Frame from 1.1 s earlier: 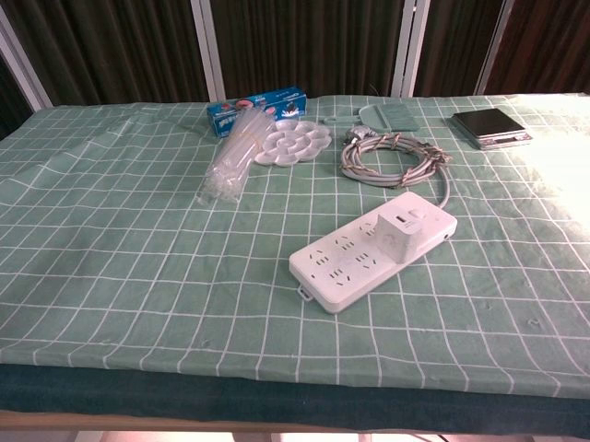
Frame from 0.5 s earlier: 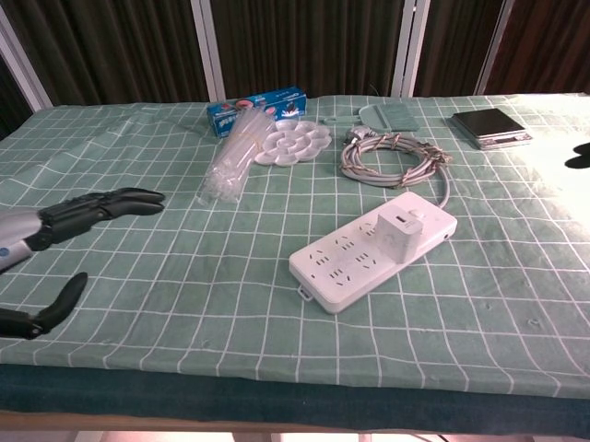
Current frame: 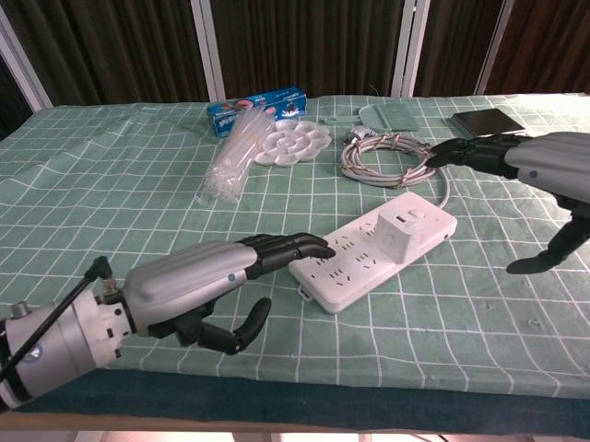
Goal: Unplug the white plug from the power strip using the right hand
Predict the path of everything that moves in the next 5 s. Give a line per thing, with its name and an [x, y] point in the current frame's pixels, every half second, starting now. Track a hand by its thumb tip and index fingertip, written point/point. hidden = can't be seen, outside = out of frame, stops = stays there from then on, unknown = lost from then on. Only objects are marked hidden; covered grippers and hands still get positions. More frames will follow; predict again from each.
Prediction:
white plug adapter: [398, 234] [398, 234] [401, 235] [402, 237] [402, 239] [402, 239] [401, 239] [402, 236] [404, 227] [433, 212] [549, 244]
left robot hand: [267, 300]/[334, 253] [308, 314]/[369, 274] [321, 324]/[381, 286] [320, 329]/[382, 292] [319, 330]/[381, 293] [318, 331]/[381, 294] [316, 331]/[380, 295] [318, 334]/[382, 298] [322, 336]/[385, 300] [321, 325]/[386, 287] [299, 285]/[363, 243]
right robot hand: [508, 269]/[427, 164] [483, 277]/[404, 182] [453, 283]/[376, 194] [427, 276]/[369, 214] [416, 269]/[374, 228] [413, 266]/[376, 231] [412, 266]/[375, 231] [413, 265]/[377, 230] [415, 257]/[379, 221] [444, 242]/[403, 203] [562, 273]/[519, 238]

